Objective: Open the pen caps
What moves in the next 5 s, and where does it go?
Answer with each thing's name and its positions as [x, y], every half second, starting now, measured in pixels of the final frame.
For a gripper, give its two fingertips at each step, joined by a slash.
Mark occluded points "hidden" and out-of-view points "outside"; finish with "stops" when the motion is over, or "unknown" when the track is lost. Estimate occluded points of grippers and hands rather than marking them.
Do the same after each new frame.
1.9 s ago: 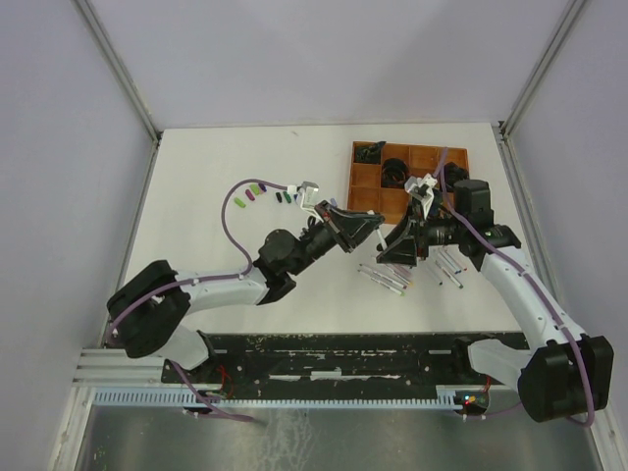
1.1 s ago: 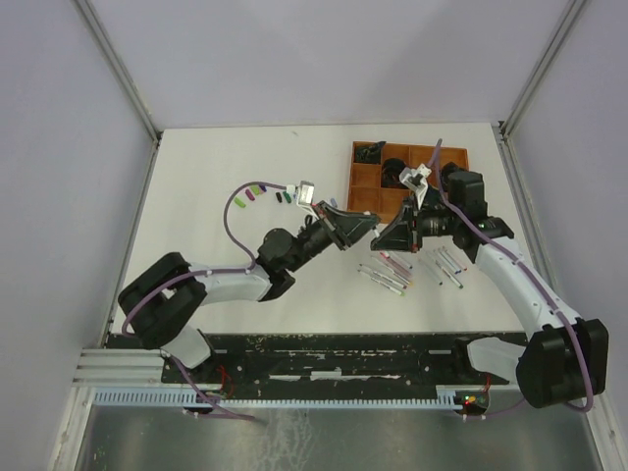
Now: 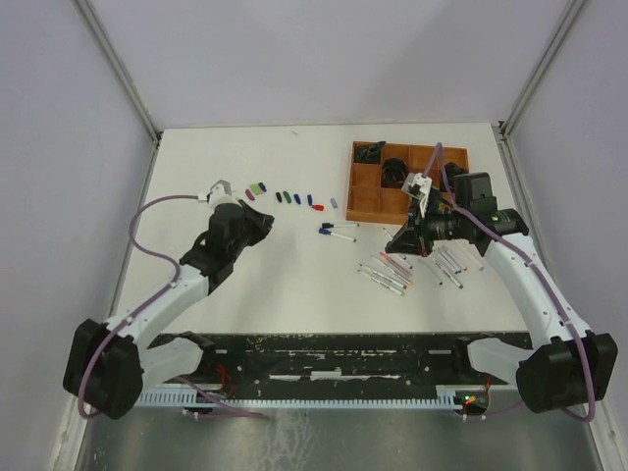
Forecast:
white pen with blue tip: [391, 239] [391, 239] [391, 239] [391, 239] [385, 246] [366, 264] [347, 282] [336, 289] [332, 286] stops
robot's left gripper: [269, 218]/[270, 218] [260, 239]/[261, 239] [238, 240]/[239, 240] [223, 245]/[224, 244] [220, 250]/[225, 244] [214, 237]/[229, 219] [222, 227]/[238, 210] [224, 234]/[239, 216] [223, 234]/[239, 218] [231, 239]/[246, 224] [234, 236]/[249, 224]
robot's right gripper: [387, 246]/[387, 246] [388, 246]/[388, 246] [388, 246]/[388, 246] [387, 246]/[387, 246] [387, 246]/[387, 246] [378, 255]/[378, 255] [341, 292]/[341, 292] [334, 288]/[335, 285] [335, 287]/[338, 281] [344, 260]/[348, 250] [339, 244]/[341, 232]

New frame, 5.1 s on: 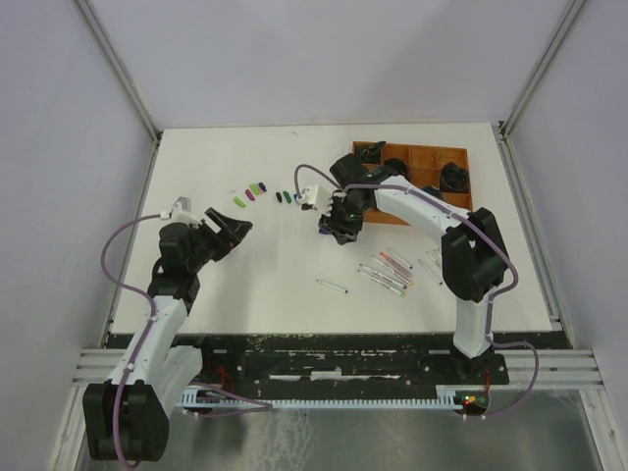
robot's left gripper: [234, 237]/[249, 224] [235, 238]/[250, 225] [235, 238]/[250, 225] [235, 238]/[250, 225] [237, 234]/[252, 223] [237, 226]/[251, 220] [265, 239]/[279, 234] [309, 238]/[314, 234] [336, 245]/[341, 240] [340, 240]/[345, 234] [337, 240]/[340, 237]
robot's right gripper: [340, 243]/[341, 232] [343, 242]/[345, 234] [341, 241]/[343, 233] [342, 244]/[344, 235] [355, 244]/[356, 232] [371, 248]/[366, 233] [363, 246]/[360, 236] [391, 209]/[395, 201] [397, 215]/[403, 210] stops

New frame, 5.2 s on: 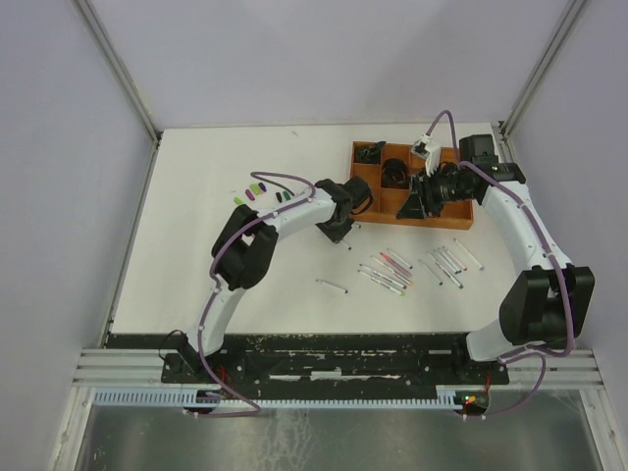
white pen with blue tip: [339, 239] [325, 249] [326, 239] [330, 229] [336, 224] [340, 226] [343, 229] [344, 233] [344, 237] [344, 241] [345, 244]
blue pen cap: hidden hidden hidden hidden [327, 203] [331, 206] [334, 208] [334, 211] [335, 213] hidden hidden
robot's left gripper: [337, 241]/[338, 240] [322, 250]/[323, 250] [319, 234]/[320, 234] [333, 232]/[334, 232] [336, 222]/[337, 222] [344, 226]/[345, 226] [331, 222]/[342, 228] [319, 209]/[335, 208] [335, 214]/[342, 212] [338, 213]/[343, 212] [341, 212]/[343, 211]
robot's right gripper: [397, 215]/[402, 210] [395, 218]/[400, 214] [386, 230]/[391, 223] [351, 244]/[355, 227] [343, 245]/[348, 231] [337, 246]/[339, 239] [338, 245]/[338, 245] [340, 249]/[340, 249] [341, 253]/[341, 253] stops

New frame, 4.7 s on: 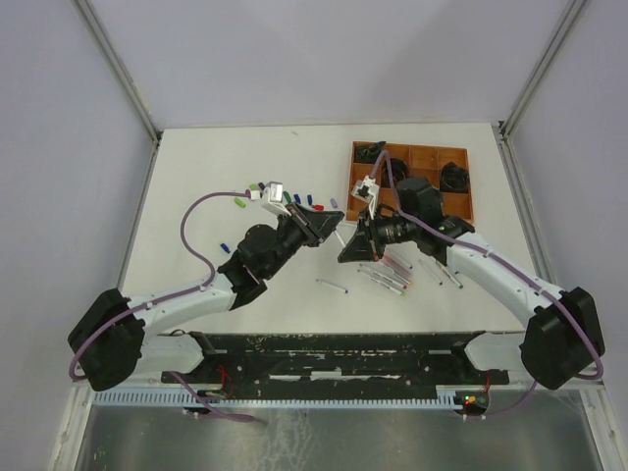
white pen with blue tip: [344, 242] [346, 246] [346, 247] [338, 233] [330, 221] [327, 221] [314, 196] [335, 218] [347, 231] [343, 238] [341, 249]
robot's left gripper: [339, 212]/[341, 212] [342, 214]/[343, 214] [346, 216]/[347, 216] [326, 197]/[327, 197] [316, 191]/[317, 190] [312, 190]/[313, 190] [300, 166]/[301, 165] [327, 189]/[328, 189] [346, 204]/[347, 204] [310, 164]/[310, 163] [253, 152]/[254, 150]
robot's right gripper: [339, 257]/[339, 257] [337, 250]/[340, 244] [339, 242]/[339, 242] [328, 223]/[328, 223] [323, 217]/[323, 217] [319, 218]/[319, 218] [332, 257]/[335, 250] [339, 249]/[343, 238] [340, 244]/[341, 242] [335, 243]/[335, 243] [340, 261]/[340, 261]

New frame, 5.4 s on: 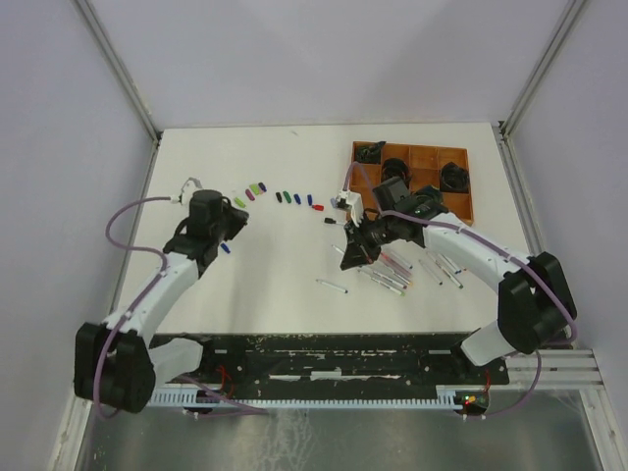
white pen with blue tip: [345, 254] [347, 255] [348, 255] [348, 255] [348, 255] [346, 263] [344, 272] [341, 277] [339, 280] stops
robot's left gripper: [243, 216]/[245, 214] [238, 240]/[240, 239] [233, 242]/[235, 241] [233, 244]/[235, 242] [231, 245]/[236, 241] [228, 241]/[235, 234] [246, 233]/[258, 224] [245, 241]/[260, 233] [242, 225]/[258, 220] [231, 224]/[252, 219] [230, 226]/[252, 221]
robot's right gripper: [343, 264]/[343, 264] [345, 265]/[345, 265] [345, 265]/[345, 265] [345, 265]/[345, 265] [345, 265]/[345, 265] [346, 274]/[346, 273] [344, 275]/[345, 273] [342, 278]/[345, 272] [344, 252]/[348, 242] [349, 231]/[350, 211] [339, 230]/[341, 214]

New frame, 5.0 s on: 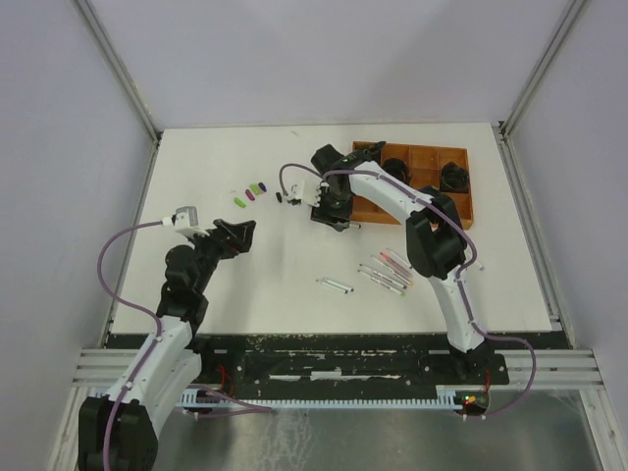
robot's left gripper: [230, 226]/[252, 221] [230, 226]/[252, 221] [230, 226]/[252, 221] [229, 225]/[251, 221] [229, 226]/[252, 221] [230, 228]/[252, 223] [231, 228]/[253, 223] [231, 228]/[253, 223] [231, 228]/[253, 223] [231, 228]/[253, 223] [253, 234]/[262, 229]
robot's right gripper: [339, 229]/[341, 214] [341, 227]/[342, 213] [340, 228]/[341, 214] [359, 229]/[358, 218] [377, 231]/[376, 229] [356, 234]/[355, 230] [338, 239]/[337, 235] [343, 233]/[341, 217] [346, 229]/[343, 216] [347, 226]/[347, 226] [344, 222]/[344, 222]

